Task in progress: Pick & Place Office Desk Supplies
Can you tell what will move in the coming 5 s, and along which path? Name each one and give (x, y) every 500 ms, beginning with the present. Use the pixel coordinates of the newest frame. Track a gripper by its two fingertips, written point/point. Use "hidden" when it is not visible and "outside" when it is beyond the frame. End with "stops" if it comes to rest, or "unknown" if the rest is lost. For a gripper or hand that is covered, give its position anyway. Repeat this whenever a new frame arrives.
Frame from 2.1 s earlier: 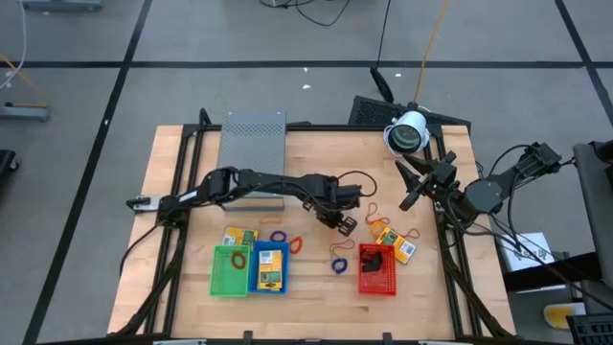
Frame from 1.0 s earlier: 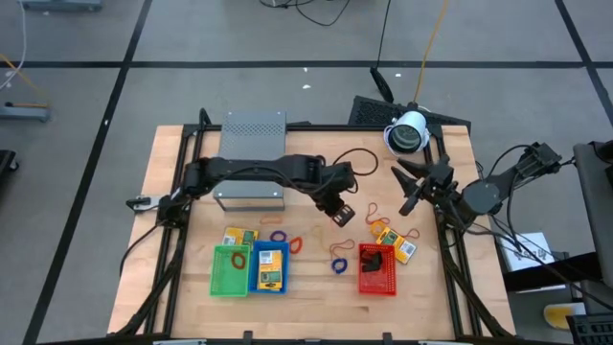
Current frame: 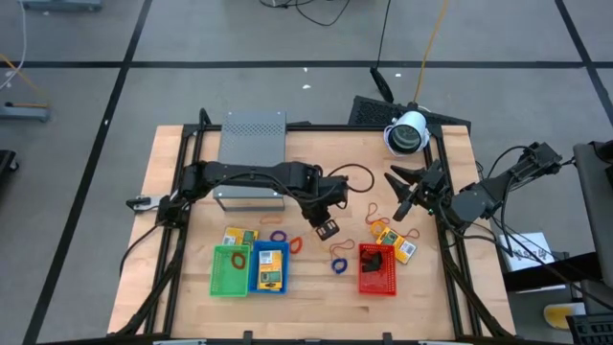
yellow rubber band: hidden hidden (321, 233) (339, 237) (361, 241) hidden hidden hidden hidden (372, 254) (372, 254)
robot's left gripper: (322, 222)/(323, 224) (322, 222)/(322, 222) (322, 223)/(322, 223) (330, 227)/(330, 227) (367, 231)/(367, 231) (388, 258)/(388, 258) (390, 264)/(390, 264) (385, 266)/(385, 268) (385, 256)/(385, 265) (377, 242)/(377, 254) (377, 244)/(375, 257)
robot's right gripper: (386, 173)/(391, 167) (386, 173)/(391, 167) (386, 173)/(391, 167) (394, 164)/(400, 158) (413, 148)/(419, 144) (418, 144)/(424, 140) (416, 146)/(422, 141) (413, 147)/(419, 143) (408, 152)/(414, 147) (407, 153)/(412, 148) (404, 155)/(409, 151)

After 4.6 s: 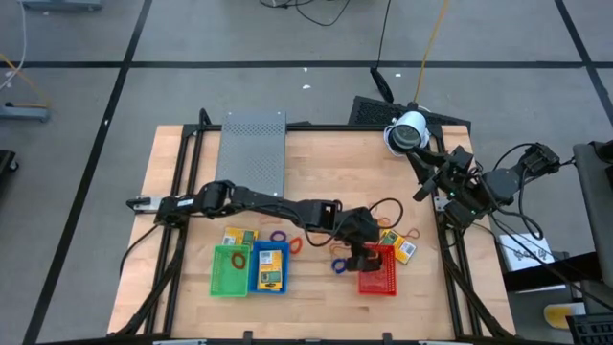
robot's left gripper: (377, 243)/(376, 255) (376, 244)/(374, 256) (379, 240)/(378, 252) (349, 226)/(349, 238) (323, 231)/(325, 242) (322, 229)/(323, 240) (327, 228)/(327, 239) (328, 227)/(327, 238) (331, 227)/(331, 238) stops
robot's right gripper: (407, 153)/(412, 148) (403, 156)/(408, 151) (402, 157)/(407, 152) (401, 158)/(406, 153) (395, 167)/(399, 161) stops

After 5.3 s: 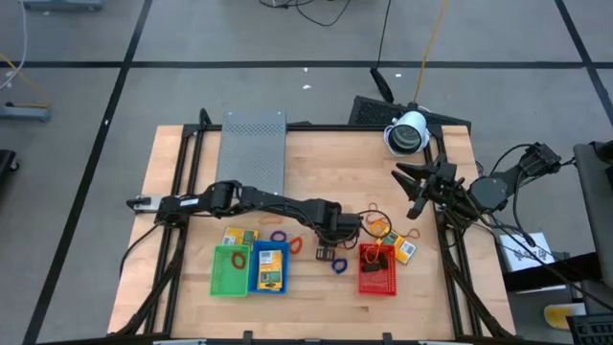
robot's left gripper: (331, 239)/(331, 243) (325, 241)/(325, 241) (338, 235)/(338, 235) (347, 234)/(347, 234) (375, 244)/(375, 244) (385, 258)/(385, 258) (382, 260)/(382, 263) (374, 255)/(373, 265) (376, 248)/(374, 261) (377, 243)/(377, 255) (392, 228)/(393, 238)
robot's right gripper: (393, 171)/(396, 165) (393, 171)/(396, 165) (391, 172)/(395, 166) (396, 161)/(401, 157) (413, 147)/(420, 144) (420, 141)/(427, 138) (420, 141)/(426, 138) (418, 143)/(424, 139) (413, 146)/(419, 143) (409, 149)/(415, 145) (408, 151)/(414, 146)

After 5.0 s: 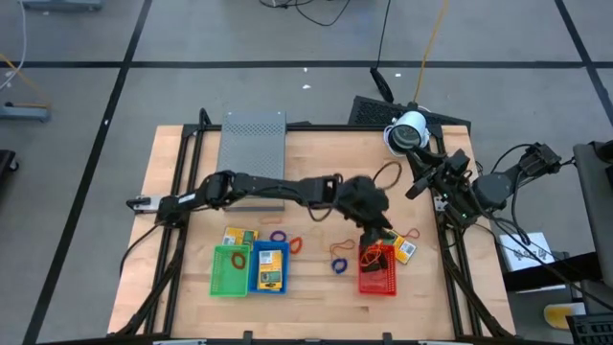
robot's left gripper: (392, 228)/(393, 238) (379, 206)/(378, 218) (326, 193)/(326, 203) (269, 196)/(266, 207) (243, 205)/(238, 216) stops
robot's right gripper: (408, 151)/(414, 146) (429, 138)/(434, 133) (415, 166)/(420, 159) (413, 168)/(419, 161) (400, 175)/(406, 169) (393, 181)/(399, 174) (391, 181)/(398, 174) (358, 194)/(359, 192) (384, 231)/(382, 228) (387, 235)/(385, 230) (394, 230)/(389, 222)

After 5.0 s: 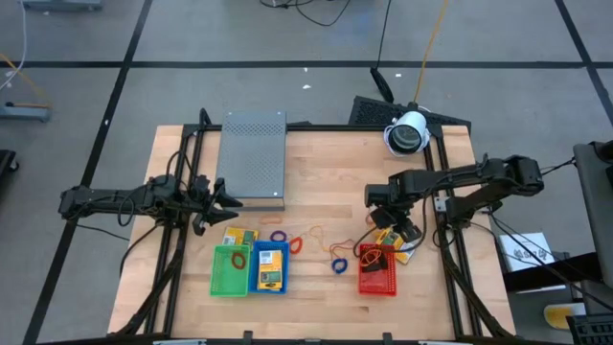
yellow stationery box: (396, 245) (396, 245) (396, 245) (395, 245) (395, 245) (395, 245) (397, 249) (397, 248) (393, 234) (390, 220) (362, 201)
orange hair tie: (377, 228) (377, 230) (378, 231) (378, 230) (378, 229) (376, 229) (374, 230) (374, 230) (374, 229) (374, 228) (365, 225)
robot's right gripper: (394, 230)/(389, 222) (389, 231)/(384, 224) (393, 234)/(389, 227) (393, 233)/(389, 226) (389, 231)/(386, 224) (386, 233)/(383, 226) (385, 234)/(385, 234) (389, 234)/(389, 234) (396, 229)/(396, 229) (391, 208)/(391, 208) (373, 185)/(373, 185)

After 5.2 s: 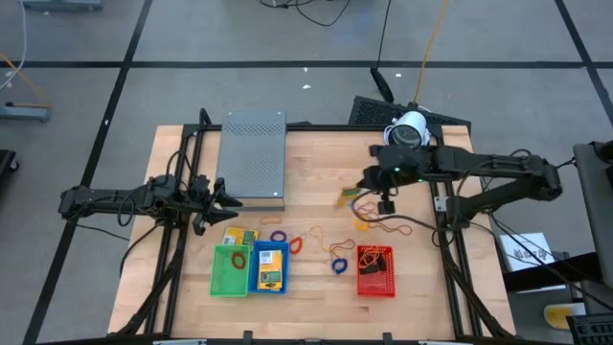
yellow stationery box: (351, 194) (300, 230) (281, 252) (270, 270) (264, 281) (264, 279) (268, 274) stops
robot's right gripper: (356, 185)/(356, 185) (306, 217)/(306, 217) (272, 267)/(272, 267) (259, 277)/(259, 277) (261, 268)/(261, 268) (263, 268)/(263, 268) (269, 270)/(269, 270) (271, 268)/(271, 268) (272, 257)/(272, 257) (276, 255)/(277, 251) (268, 252)/(268, 247)

